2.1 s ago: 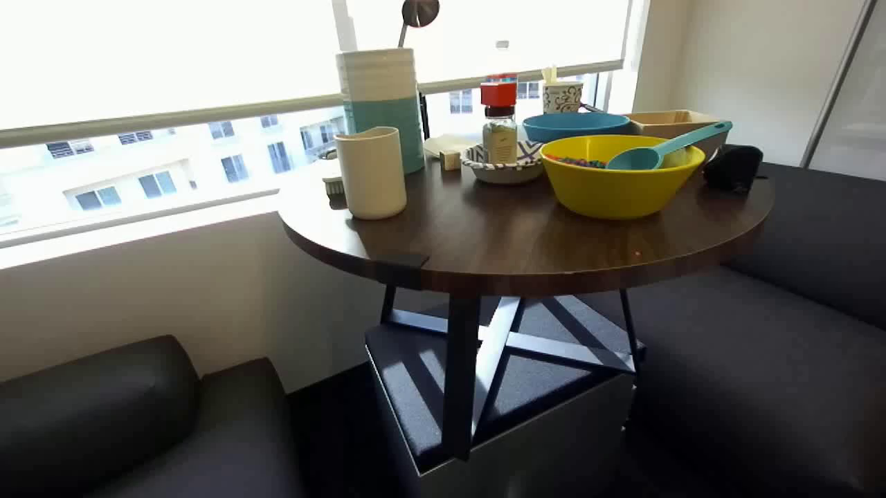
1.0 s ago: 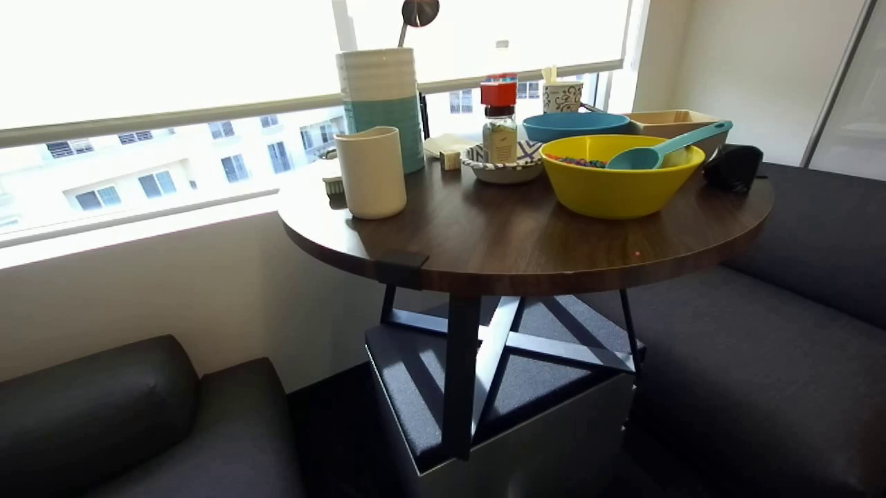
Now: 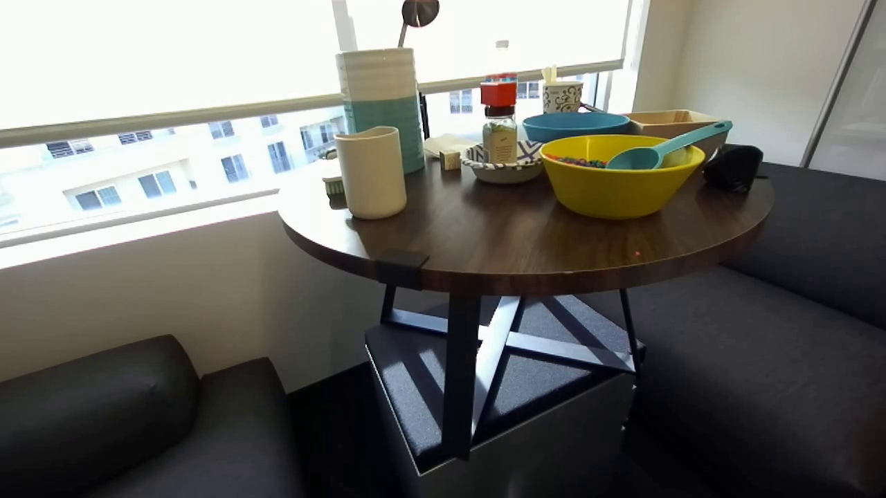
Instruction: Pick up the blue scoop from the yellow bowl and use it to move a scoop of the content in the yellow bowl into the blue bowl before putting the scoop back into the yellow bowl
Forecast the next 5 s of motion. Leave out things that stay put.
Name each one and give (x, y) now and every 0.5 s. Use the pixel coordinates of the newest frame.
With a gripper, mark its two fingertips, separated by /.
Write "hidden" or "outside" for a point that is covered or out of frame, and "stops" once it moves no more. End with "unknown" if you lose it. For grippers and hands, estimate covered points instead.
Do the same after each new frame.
gripper: outside outside outside outside (885, 68)/outside (781, 49)/(804, 14) (782, 49)/(804, 15) (762, 61)/(763, 63) (729, 77)/(760, 82) (682, 106)/(718, 108) (682, 131)/(724, 126)

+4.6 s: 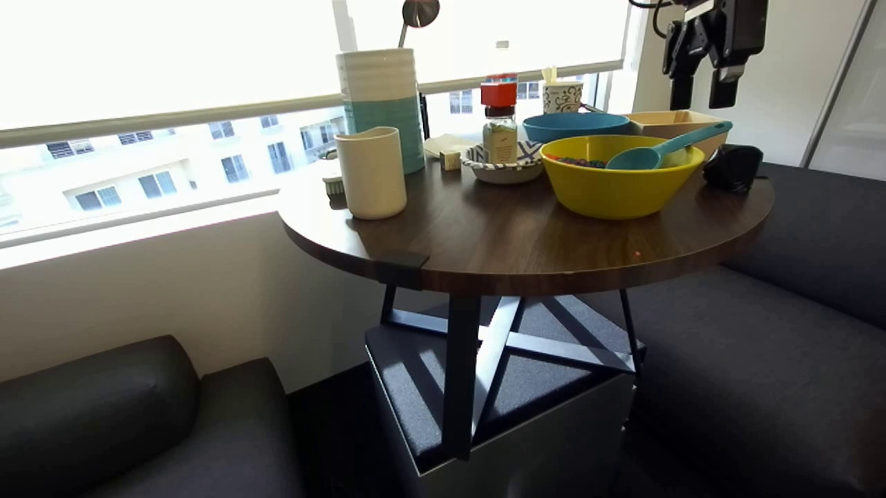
blue scoop: (662, 149) (662, 149) (659, 150) (659, 150) (661, 150) (657, 141) (632, 120) (635, 131) (641, 146) (632, 145) (618, 139)
gripper: (682, 110)/(719, 110) (683, 137)/(725, 130) (701, 154)/(727, 147) (711, 142)/(718, 140) (710, 140)/(725, 135) (717, 134)/(721, 132) (691, 106)/(693, 105) (689, 114)/(690, 115) (695, 135)/(696, 136) (689, 138)/(689, 138) (675, 136)/(674, 134)

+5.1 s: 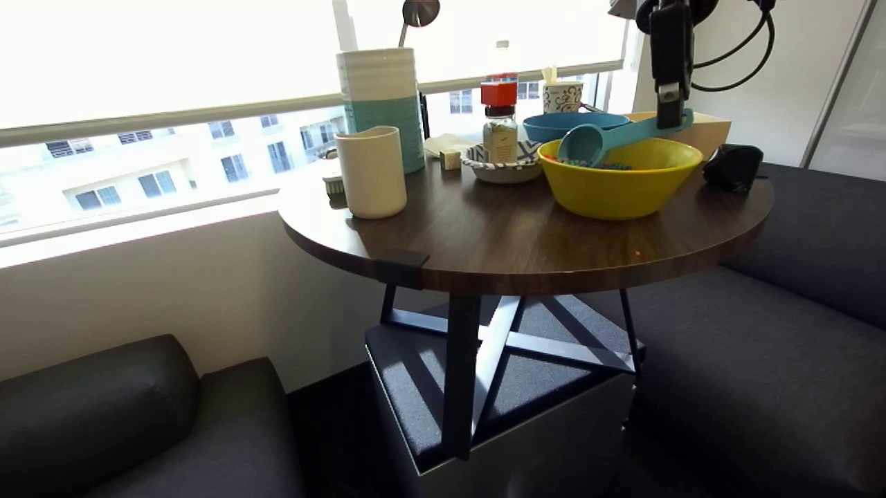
blue scoop: (616, 138) (620, 128) (640, 103) (653, 64) (643, 43) (633, 28) (623, 35) (624, 49) (624, 63) stops
scoopful of colourful candies: (572, 162) (573, 147) (591, 115) (600, 73) (594, 51) (588, 35) (587, 43) (590, 58) (592, 73) (597, 89) hidden
gripper: (672, 134)/(671, 132) (676, 128)/(676, 124) (703, 107)/(704, 102) (709, 69)/(710, 63) (684, 35)/(685, 29) (683, 36)/(683, 30) (659, 51)/(659, 46) (654, 86)/(652, 84) (658, 90)/(656, 90) (666, 76)/(665, 77) (666, 74)/(665, 75)

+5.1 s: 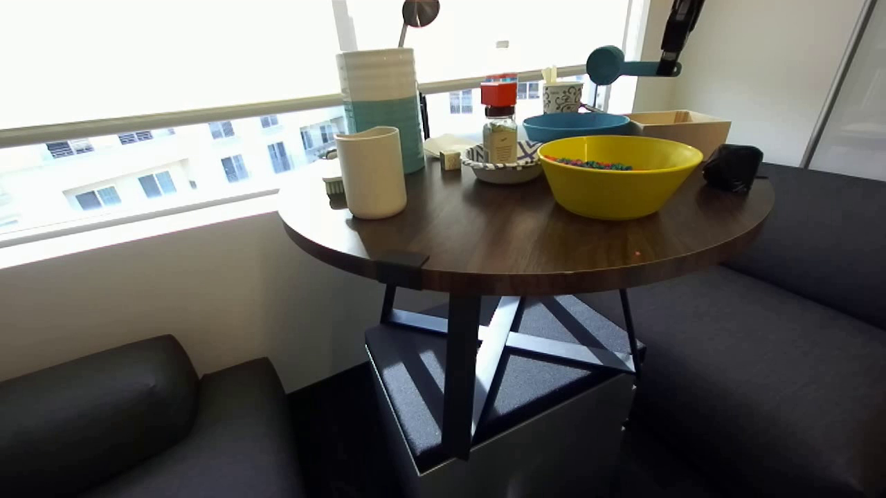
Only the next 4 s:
blue scoop: (627, 66) (621, 64) (634, 69) (665, 45) (693, 52) (680, 120) (676, 134) (673, 148) (670, 160)
gripper: (665, 72)/(663, 74) (658, 69)/(657, 72) (675, 80)/(674, 81) (718, 55)/(719, 53) (774, 48)/(777, 42) (750, 110)/(751, 106) (734, 141)/(730, 128) (721, 111)/(709, 84) (689, 53)/(673, 28)

